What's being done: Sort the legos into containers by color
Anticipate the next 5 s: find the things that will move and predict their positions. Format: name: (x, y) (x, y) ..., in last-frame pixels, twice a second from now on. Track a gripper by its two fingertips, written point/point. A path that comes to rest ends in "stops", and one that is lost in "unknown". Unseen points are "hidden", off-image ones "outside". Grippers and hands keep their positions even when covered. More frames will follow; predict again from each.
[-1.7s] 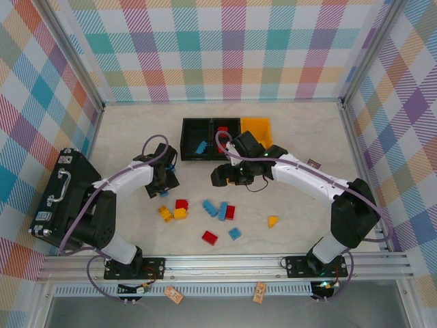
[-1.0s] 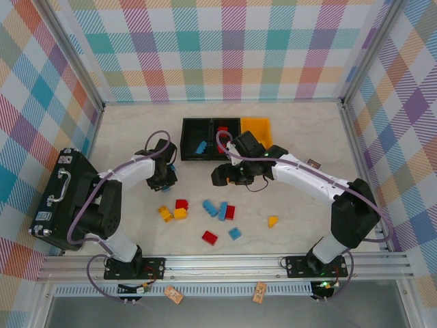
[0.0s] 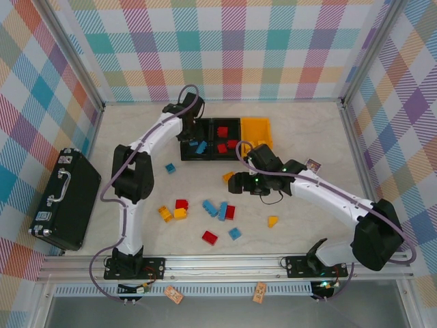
curved yellow brick: (272, 221) (272, 221) (272, 221) (272, 221) (272, 221) (271, 221) (269, 218) (263, 185) (258, 148) (253, 135) (250, 133)
robot's left gripper: (190, 140)/(196, 139) (190, 140)/(199, 140) (190, 140)/(201, 140) (194, 151)/(206, 150) (210, 180)/(220, 180) (212, 186)/(222, 186) (214, 185)/(225, 185) (212, 187)/(223, 186) (208, 187)/(219, 186) (205, 187)/(216, 186) (203, 187)/(214, 186)
robot's right gripper: (231, 188)/(248, 189) (233, 189)/(250, 190) (233, 189)/(251, 190) (244, 191)/(263, 194) (263, 210)/(282, 215) (263, 215)/(277, 220) (266, 216)/(274, 218) (260, 181)/(267, 183) (254, 145)/(261, 147) (251, 131)/(258, 133) (248, 131)/(257, 134)

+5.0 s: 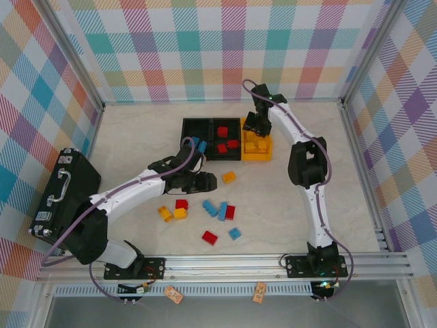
rectangular yellow brick: (229, 178) (229, 178) (229, 178) (229, 178) (229, 178) (229, 178) (232, 172) (245, 153) (254, 133) (254, 134) (256, 137)
robot's left gripper: (203, 187)/(214, 186) (198, 185)/(210, 183) (190, 196)/(203, 192) (184, 198)/(197, 192) (183, 202)/(195, 196) (183, 202)/(195, 196) (183, 202)/(195, 196) (194, 189)/(206, 184) (199, 191)/(211, 186) stops
robot's right gripper: (248, 131)/(257, 134) (251, 133)/(263, 137) (230, 166)/(248, 165) (220, 179)/(239, 173) (220, 178)/(233, 173) (223, 179)/(232, 175) (225, 173)/(234, 170) (243, 149)/(253, 149) (250, 131)/(259, 131) (251, 131)/(262, 132) (251, 131)/(265, 132)

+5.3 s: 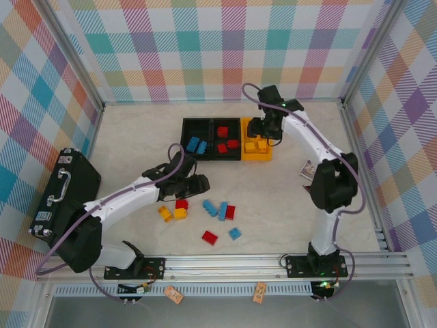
small blue brick: hidden hidden hidden (170, 168) (171, 169) hidden (189, 141) hidden hidden hidden (204, 135)
robot's left gripper: (193, 191)/(206, 187) (173, 187)/(186, 181) (160, 173)/(174, 167) (164, 169)/(176, 164) (166, 169)/(172, 166) (168, 161)/(175, 158) (184, 141)/(191, 138) (194, 130)/(201, 127) (194, 133)/(204, 129) (191, 144)/(201, 140) (182, 173)/(193, 169)
robot's right gripper: (252, 135)/(266, 136) (238, 166)/(252, 167) (222, 187)/(235, 186) (223, 185)/(236, 185) (224, 186)/(237, 186) (223, 185)/(236, 185) (225, 184)/(238, 184) (226, 183)/(240, 183) (227, 183)/(241, 183) (228, 185)/(242, 185) (223, 197)/(238, 197)

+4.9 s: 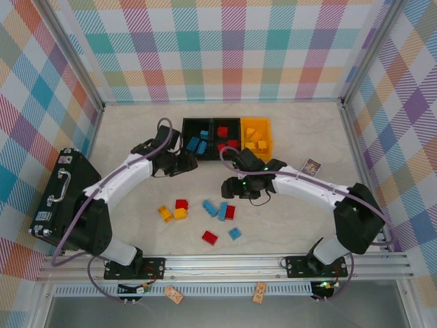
long blue brick: (210, 208) (210, 208) (210, 208) (208, 209) (208, 209) (204, 201) (203, 153) (201, 144) stops
robot's left gripper: (184, 169)/(194, 166) (177, 188)/(187, 185) (165, 203)/(177, 198) (163, 207)/(175, 201) (164, 208)/(175, 202) (164, 208)/(175, 202) (166, 204)/(177, 198) (166, 202)/(177, 196) (167, 202)/(178, 196) (168, 202)/(179, 196) (172, 199)/(186, 194)
robot's right gripper: (225, 195)/(240, 195) (216, 202)/(230, 202) (203, 205)/(216, 202) (202, 204)/(208, 202) (201, 205)/(207, 203) (200, 198)/(204, 197) (200, 146)/(203, 146) (201, 136)/(204, 136) (197, 132)/(206, 134) (203, 136)/(213, 137) (223, 173)/(235, 173)

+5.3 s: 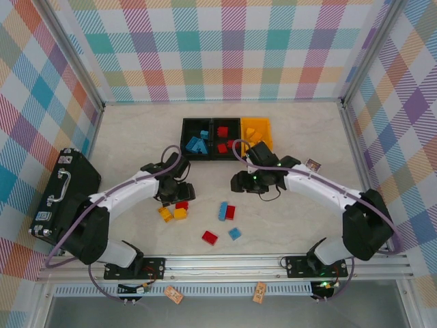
red brick: (182, 204) (186, 199) (198, 185) (216, 161) (225, 139) hidden hidden hidden hidden (224, 139) (224, 139)
robot's left gripper: (174, 201)/(190, 198) (179, 203)/(188, 201) (193, 183)/(202, 182) (215, 157)/(224, 156) (224, 138)/(232, 137) (220, 134)/(231, 132) (219, 139)/(232, 138) (210, 159)/(223, 158) (194, 184)/(207, 183) (180, 200)/(192, 196) (180, 201)/(192, 196)
robot's right gripper: (234, 188)/(245, 189) (237, 192)/(249, 194) (241, 193)/(253, 195) (249, 192)/(261, 194) (255, 193)/(267, 195) (255, 193)/(268, 196) (255, 193)/(267, 196) (254, 194)/(266, 196) (242, 211)/(256, 211) (231, 231)/(245, 226) (229, 233)/(237, 230)

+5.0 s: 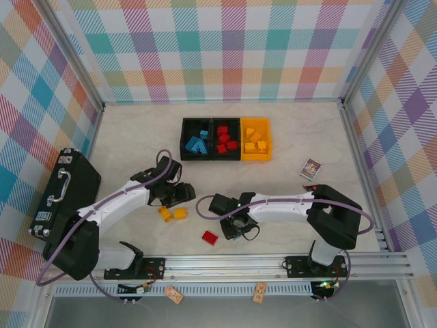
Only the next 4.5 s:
small blue brick: (234, 234) (229, 211) (213, 156) (208, 148) (202, 140) (199, 135) stops
long yellow brick: (165, 214) (165, 214) (165, 214) (165, 214) (165, 214) (165, 214) (165, 214) (165, 214) (165, 214) (165, 203)
robot's left gripper: (180, 201)/(192, 196) (180, 200)/(192, 196) (178, 197)/(189, 191) (174, 197)/(185, 191) (172, 198)/(183, 192) (170, 200)/(182, 194) (156, 211)/(170, 202) (156, 218)/(169, 209) (160, 215)/(167, 210) (165, 191)/(171, 188)
robot's right gripper: (229, 233)/(237, 230) (226, 208)/(234, 206) (210, 155)/(217, 154) (201, 129)/(207, 129) (194, 124)/(206, 125) (205, 134)/(217, 134) (218, 169)/(230, 168) (215, 185)/(228, 183) (215, 191)/(227, 190) (223, 190)/(235, 190)

